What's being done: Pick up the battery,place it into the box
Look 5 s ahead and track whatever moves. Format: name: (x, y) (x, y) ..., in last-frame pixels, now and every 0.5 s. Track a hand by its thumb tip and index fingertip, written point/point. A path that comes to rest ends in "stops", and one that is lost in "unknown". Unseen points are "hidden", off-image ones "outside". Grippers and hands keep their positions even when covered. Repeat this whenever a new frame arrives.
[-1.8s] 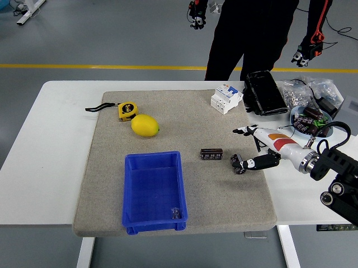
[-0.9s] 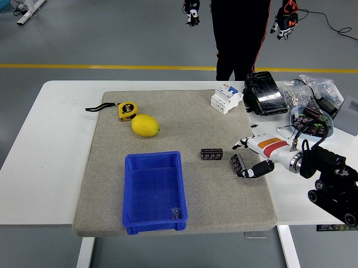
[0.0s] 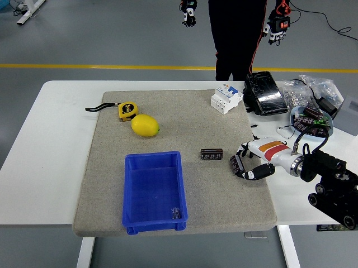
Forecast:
dark cylindrical battery: (237, 164) (234, 159) (191, 149) (160, 176) (154, 201) (157, 212) stops
white robot hand: (237, 175)/(237, 155) (232, 169)/(231, 149) (191, 161)/(187, 138) (162, 188)/(154, 164) (152, 190)/(137, 152) (181, 164)/(172, 128) (208, 154)/(206, 129) (217, 159)/(216, 141) (210, 163)/(211, 148) (213, 161)/(214, 149) (214, 162)/(217, 151)
gloved human hand on the left: (182, 23)/(187, 27) (181, 21)/(186, 26) outside outside outside outside outside (184, 21)/(190, 28) (199, 30)/(204, 37) (215, 39)/(221, 44) (211, 49)/(217, 55)
gloved human hand on the right: (263, 35)/(270, 44) (266, 30)/(272, 37) (274, 28)/(281, 34) (273, 30)/(280, 36) (271, 31)/(278, 37) (270, 31)/(277, 38) (271, 34)/(278, 40) (277, 42)/(285, 48) (298, 66)/(306, 72) (311, 75)/(322, 81) (314, 76)/(324, 82)

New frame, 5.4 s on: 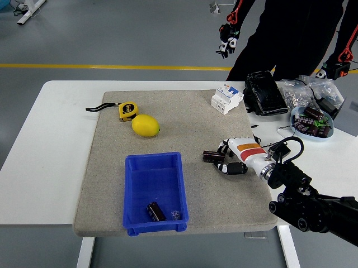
dark cylindrical battery: (214, 157) (213, 158) (211, 155) (216, 148) (217, 147) (219, 148) stops
white robot hand: (215, 163)/(218, 151) (213, 164)/(216, 152) (213, 161)/(215, 149) (220, 154)/(220, 143) (223, 152)/(223, 147) (223, 157)/(222, 141) (216, 158)/(214, 135) (217, 157)/(215, 136) (220, 154)/(218, 139) (219, 154)/(217, 141) (218, 156)/(215, 143)

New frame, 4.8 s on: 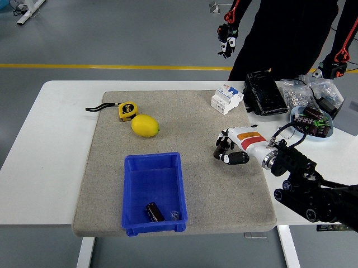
dark cylindrical battery: (222, 149) (220, 149) (220, 149) (220, 148) (220, 148) (222, 148) (222, 148) (224, 150) (230, 155) stops
white robot hand: (219, 155)/(216, 144) (218, 157)/(214, 142) (220, 158)/(216, 142) (220, 157)/(217, 139) (220, 156)/(218, 140) (220, 155)/(217, 142) (220, 155)/(217, 143) (219, 153)/(217, 144) (218, 148)/(217, 143) (222, 147)/(222, 143) (222, 167)/(219, 140)
gloved human hand on the left: (218, 53)/(225, 58) (219, 53)/(225, 58) (217, 54)/(225, 59) (209, 53)/(216, 58) (191, 52)/(197, 56) (182, 51)/(187, 55) (180, 48)/(186, 52) (184, 46)/(190, 50) (184, 48)/(190, 52) stops
gloved human hand on the right: (313, 75)/(323, 82) (312, 75)/(322, 82) (313, 76)/(323, 82) (310, 75)/(319, 82) (330, 67)/(337, 78) (308, 66)/(329, 75) (290, 79)/(318, 87) (291, 79)/(316, 91) (295, 78)/(317, 92) stops

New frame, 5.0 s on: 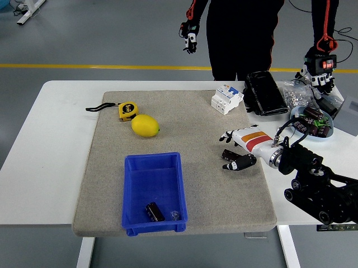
dark cylindrical battery: (233, 157) (232, 157) (230, 157) (230, 151) (211, 149) (168, 169) (148, 187) (147, 197) (144, 195) (147, 197) hidden
white robot hand: (222, 167)/(219, 140) (227, 166)/(228, 150) (226, 164)/(228, 152) (225, 158)/(228, 146) (207, 156)/(209, 142) (166, 177)/(164, 163) (148, 191)/(142, 171) (150, 181)/(129, 133) (216, 131)/(214, 88) (244, 122)/(263, 88) (275, 98)/(264, 88)
gloved human hand on the left: (183, 49)/(190, 54) (182, 50)/(189, 54) (182, 49)/(189, 53) (182, 48)/(189, 52) (187, 50)/(193, 54) (192, 50)/(199, 54) (215, 52)/(223, 55) (221, 47)/(228, 51) (183, 43)/(191, 50) (139, 111)/(147, 120) (135, 182)/(147, 191)
gloved human hand on the right: (295, 77)/(317, 93) (295, 77)/(317, 93) (295, 77)/(317, 93) (297, 77)/(319, 93) (308, 64)/(325, 73) (289, 56)/(298, 64) (305, 60)/(313, 68) (319, 65)/(326, 73) (310, 71)/(317, 78) (284, 58)/(287, 63) outside

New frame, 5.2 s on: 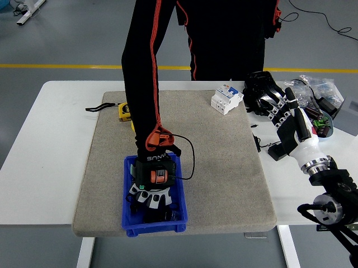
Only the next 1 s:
white robot hand: (288, 88)/(265, 89) (294, 95)/(276, 94) (301, 97)/(282, 96)
gloved human hand on the left: (133, 210)/(147, 220) (136, 202)/(149, 212) (137, 200)/(151, 209)

